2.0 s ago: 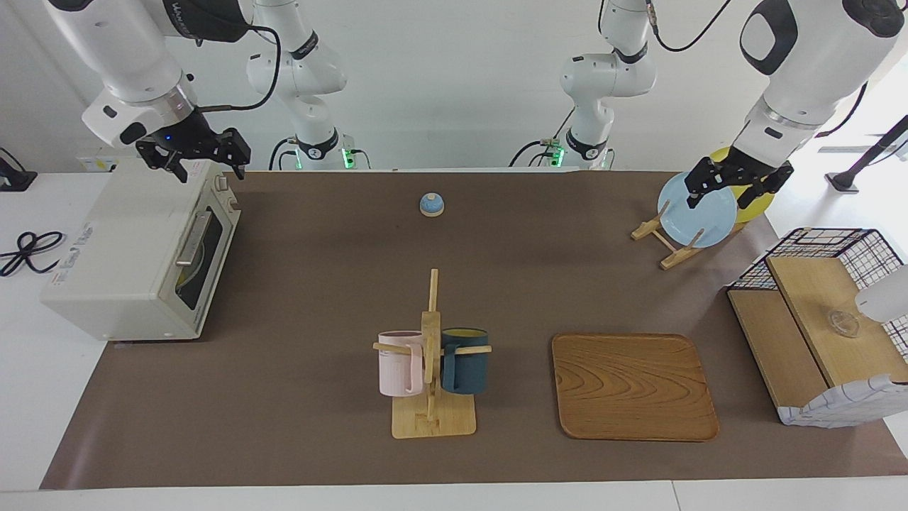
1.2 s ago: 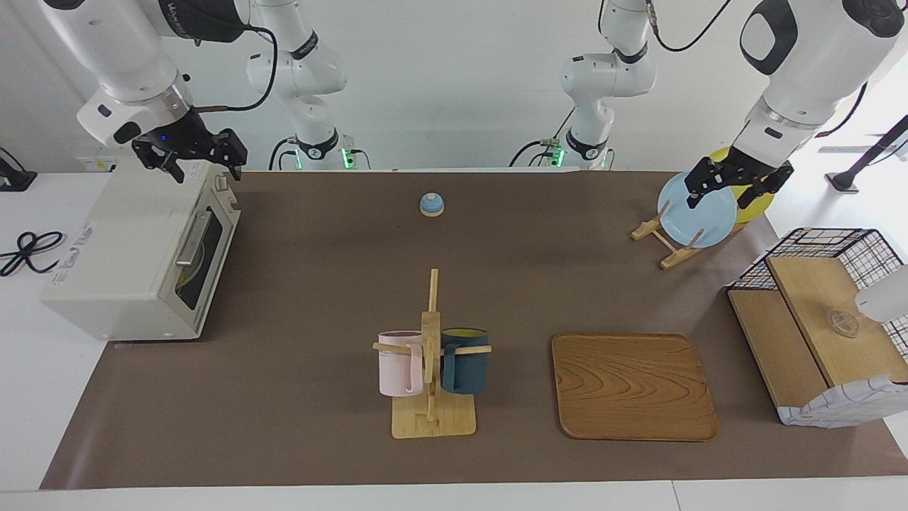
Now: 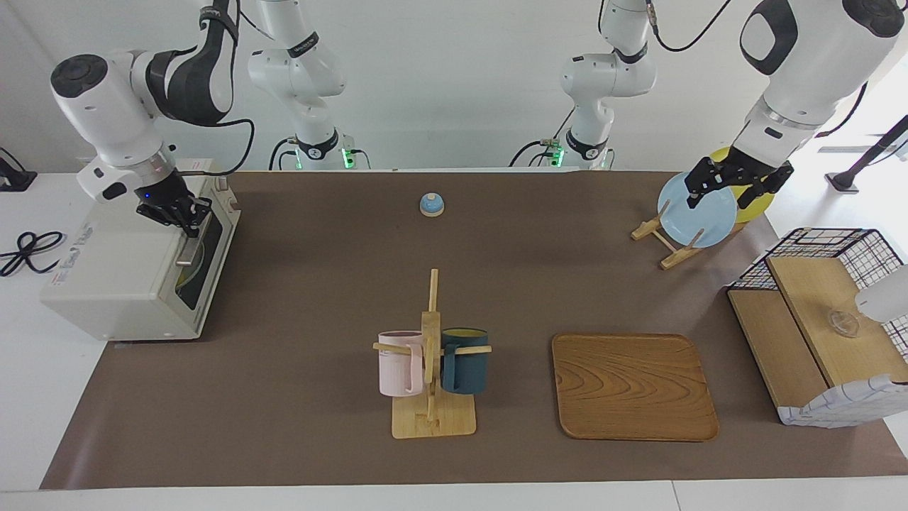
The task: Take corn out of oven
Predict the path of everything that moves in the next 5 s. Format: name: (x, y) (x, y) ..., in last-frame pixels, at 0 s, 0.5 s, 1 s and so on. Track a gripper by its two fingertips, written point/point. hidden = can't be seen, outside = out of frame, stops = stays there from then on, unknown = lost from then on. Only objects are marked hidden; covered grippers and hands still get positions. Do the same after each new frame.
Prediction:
toaster oven door: (207, 263) (207, 263) (216, 263) (229, 268) (244, 276) stops
light green plate: hidden hidden (197, 263) (197, 263) (197, 263) (197, 263) (197, 263) (200, 263) (203, 263) (219, 267) (309, 252)
yellow corn cob: hidden hidden (180, 261) (186, 259) (197, 259) (202, 258) (204, 258) (204, 258) (206, 259) (220, 260) (296, 251)
robot's right gripper: (193, 234)/(194, 234) (197, 237)/(197, 237) (232, 245)/(232, 245) (261, 261)/(262, 261) (284, 284)/(285, 284) (288, 293)/(290, 293) (257, 264)/(273, 263) (236, 255)/(251, 255) (239, 258)/(248, 258) (256, 256)/(258, 256) (363, 240)/(365, 240)

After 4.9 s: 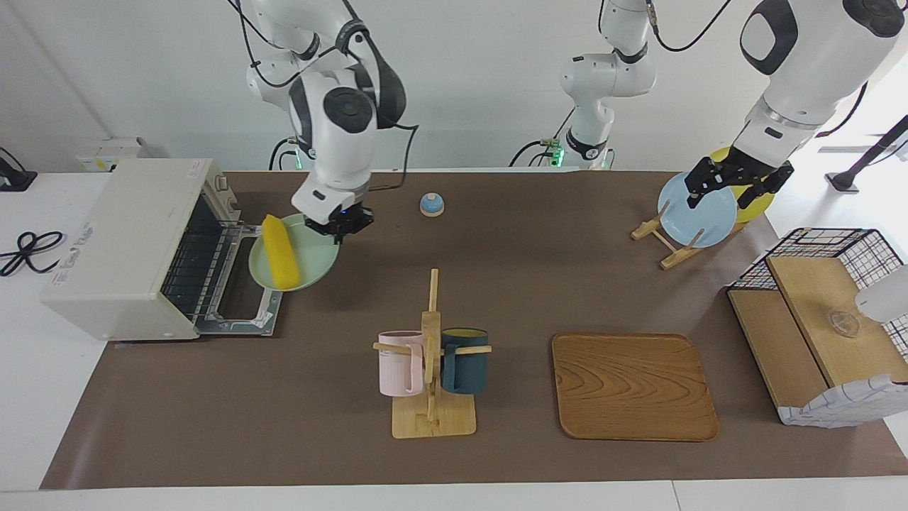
toaster oven door: (248, 280) (248, 280) (248, 280) (248, 280) (248, 280) (248, 280) (248, 279) (244, 274) (221, 264) (208, 263) (207, 263)
light green plate: (294, 253) (400, 252) (423, 261) (445, 269) (457, 273) stops
yellow corn cob: (279, 251) (392, 249) (422, 257) (453, 265) (468, 269) stops
robot's left gripper: (695, 204)/(744, 203) (695, 204)/(744, 203) (695, 204)/(744, 203) (696, 204)/(744, 203) (682, 206)/(731, 204) (577, 209)/(622, 206) (495, 235)/(535, 232) (454, 260)/(490, 256) (447, 267)/(483, 263) (450, 269)/(480, 266) (458, 271)/(476, 269)
robot's right gripper: (343, 241)/(345, 241) (462, 256)/(463, 256) (492, 266)/(494, 266) (481, 266)/(496, 267) (389, 263)/(394, 264) (294, 288)/(294, 288) (290, 289)/(291, 289) (280, 279)/(281, 279) (205, 242)/(205, 242) (180, 219)/(185, 219) (195, 200)/(220, 198)

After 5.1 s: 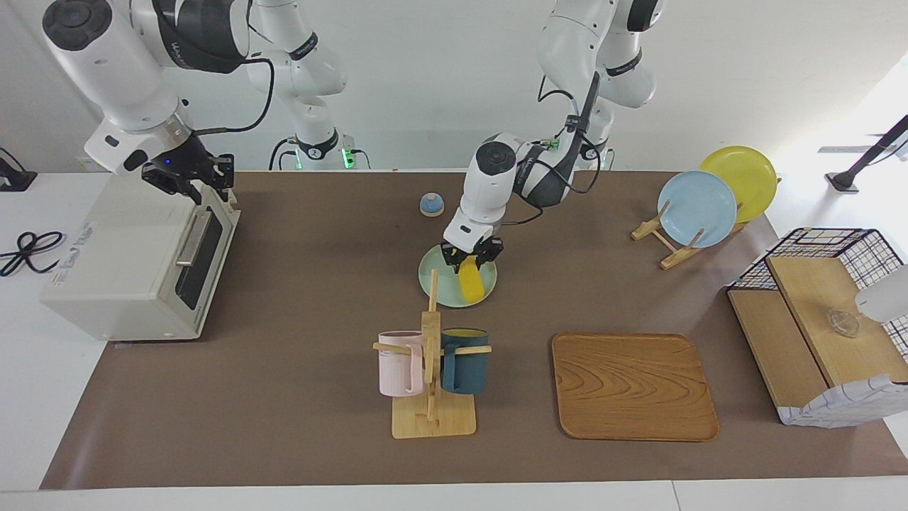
yellow corn cob: (470, 271) (504, 279) (648, 334) (651, 376) (645, 387) stops
robot's left gripper: (459, 272)/(477, 270) (542, 292)/(562, 289) (647, 337)/(667, 334) (637, 383)/(657, 381) (631, 384)/(659, 383) (660, 336)/(703, 333) (684, 231)/(731, 228) (698, 169)/(743, 164) (682, 186)/(727, 183) (679, 201)/(724, 197) (685, 208)/(731, 204)
robot's right gripper: (199, 201)/(224, 198) (190, 199)/(241, 195) (201, 198)/(251, 196) (190, 197)/(241, 197) stops

